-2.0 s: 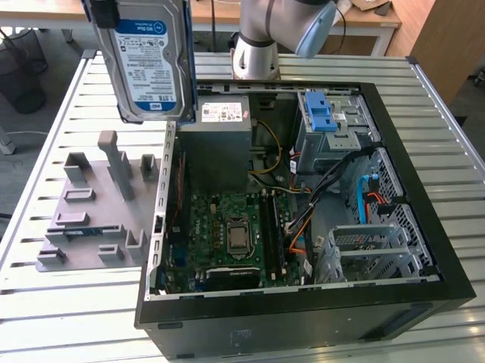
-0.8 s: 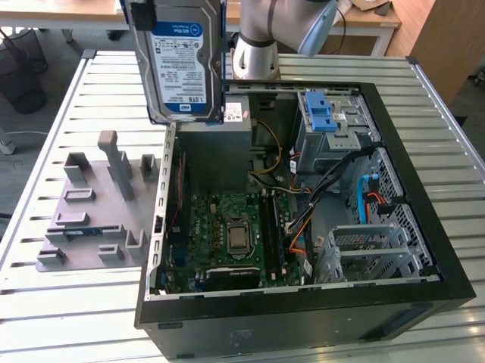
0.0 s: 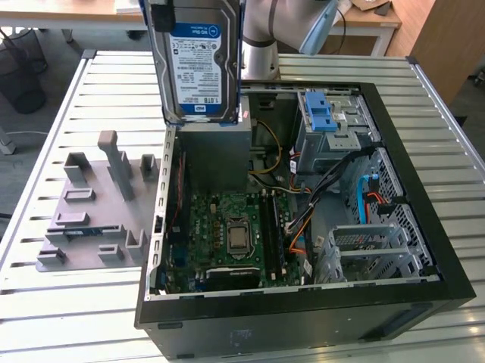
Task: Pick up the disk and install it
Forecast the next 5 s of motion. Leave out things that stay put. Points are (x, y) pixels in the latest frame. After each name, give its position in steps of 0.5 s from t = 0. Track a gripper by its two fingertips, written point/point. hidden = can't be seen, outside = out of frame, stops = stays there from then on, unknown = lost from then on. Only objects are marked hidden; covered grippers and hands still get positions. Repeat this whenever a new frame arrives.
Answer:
hard disk in blue caddy: (198, 57) (198, 58) (199, 59) (200, 60) (205, 62) (214, 64) (226, 64) (238, 64) (248, 64) (258, 64) (270, 64)
black Robotiq gripper: (164, 30)/(168, 14) (165, 31)/(169, 15) (166, 32)/(170, 16) (166, 33)/(170, 17) (172, 35)/(175, 19) (182, 37)/(185, 21) (195, 38)/(198, 22) (209, 38)/(211, 22) (221, 38)/(222, 22) (231, 39)/(232, 22) (245, 39)/(245, 22)

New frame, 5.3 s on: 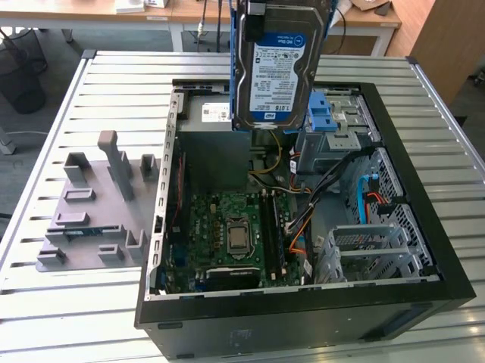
hard disk in blue caddy: (277, 64) (286, 64) (288, 64) (289, 65) (289, 65) (292, 76) (294, 88) (296, 102) (300, 112) (308, 117) (314, 124)
black Robotiq gripper: (254, 39)/(253, 22) (264, 39)/(263, 22) (265, 39)/(265, 22) (266, 40)/(266, 23) (267, 40)/(266, 23) (269, 52)/(268, 34) (271, 65)/(269, 48) (273, 81)/(272, 63) (277, 93)/(275, 75) (287, 98)/(285, 80) (293, 106)/(291, 88)

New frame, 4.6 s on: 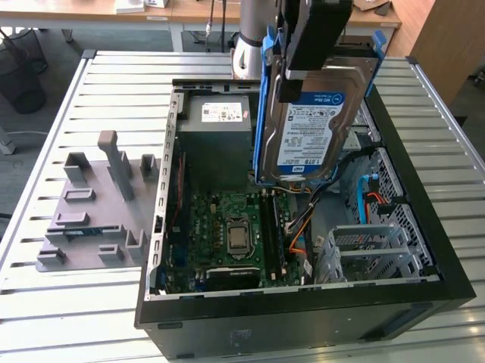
hard disk in blue caddy: (310, 118) (315, 126) (321, 133) (329, 139) (336, 146) (338, 148) (339, 150) (341, 154) (348, 156) (358, 162) (368, 171)
black Robotiq gripper: (289, 99)/(286, 81) (294, 108)/(292, 89) (301, 117)/(298, 98) (310, 124)/(307, 105) (319, 132)/(315, 113) (321, 134)/(317, 115) (321, 136)/(318, 117) (323, 141)/(319, 122) (331, 144)/(326, 124) (342, 150)/(337, 131) (354, 160)/(349, 140)

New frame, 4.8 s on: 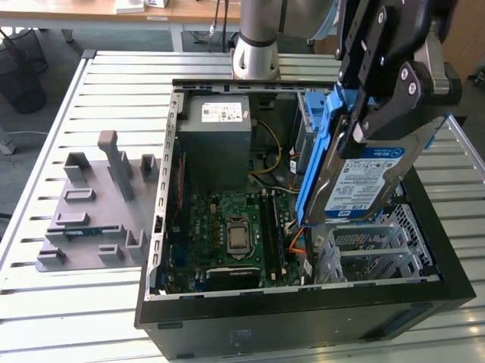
hard disk in blue caddy: (364, 166) (374, 177) (385, 185) (395, 189) (398, 190) (400, 190) (406, 190) (410, 191) (412, 192) stops
black Robotiq gripper: (349, 155)/(344, 135) (361, 168)/(356, 147) (373, 179)/(368, 157) (385, 183)/(379, 162) (388, 184)/(382, 163) (391, 185)/(385, 163) (398, 185)/(392, 164) (403, 186)/(396, 165) (404, 187)/(397, 166) (404, 189)/(397, 168) (403, 191)/(397, 170)

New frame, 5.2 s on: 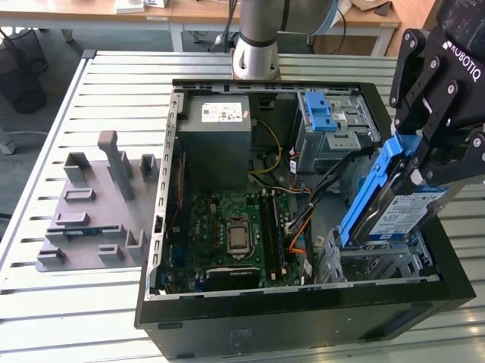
hard disk in blue caddy: (410, 197) (408, 197) (405, 197) (403, 197) (401, 198) (400, 199) (398, 202) (397, 204) (395, 206) (393, 207) (392, 209)
black Robotiq gripper: (403, 192)/(396, 171) (400, 192)/(393, 171) (398, 192)/(391, 171) (395, 192)/(388, 172) (394, 194)/(387, 173) (392, 196)/(386, 175) (391, 198)/(385, 178) (389, 201)/(382, 181) (387, 203)/(381, 183) (385, 205)/(379, 186) (383, 207)/(377, 188)

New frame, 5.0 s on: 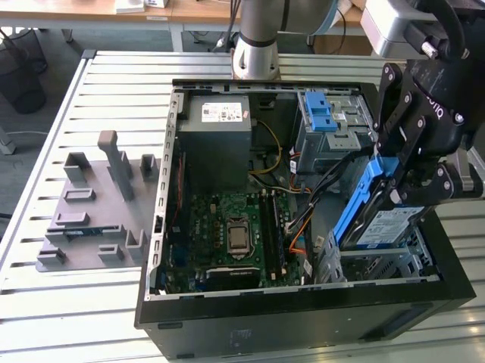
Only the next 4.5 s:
hard disk in blue caddy: (392, 209) (390, 211) (389, 212) (388, 214) (386, 216) (385, 217) (382, 220) (381, 222) stops
black Robotiq gripper: (383, 207)/(377, 188) (382, 209)/(375, 190) (380, 211)/(374, 192) (379, 213)/(373, 194) (377, 216)/(371, 197) (375, 217)/(370, 199) (374, 220)/(369, 202) (372, 224)/(367, 205) (370, 227)/(364, 209) (369, 228)/(364, 209)

